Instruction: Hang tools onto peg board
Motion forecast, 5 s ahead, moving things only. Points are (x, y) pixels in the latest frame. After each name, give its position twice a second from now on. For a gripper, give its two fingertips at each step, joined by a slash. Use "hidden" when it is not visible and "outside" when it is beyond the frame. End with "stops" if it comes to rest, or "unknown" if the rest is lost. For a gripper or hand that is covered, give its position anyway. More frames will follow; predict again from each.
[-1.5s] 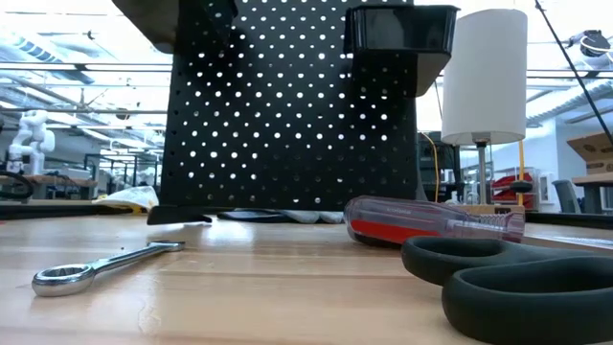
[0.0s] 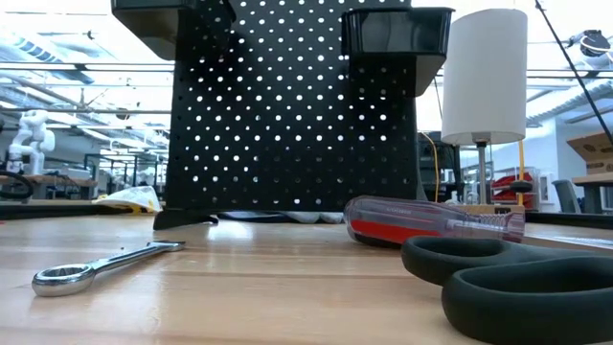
robot's left gripper: outside outside outside outside (160, 8)/(160, 8) (136, 18)/(136, 18) (154, 59)/(154, 59) (157, 94)/(157, 94) (161, 95)/(160, 95) stops
robot's right gripper: outside outside outside outside outside (484, 0)/(484, 0) (492, 36)/(492, 36) (490, 69)/(490, 69) (486, 73)/(486, 73) (489, 79)/(488, 80) (489, 79)/(488, 80)

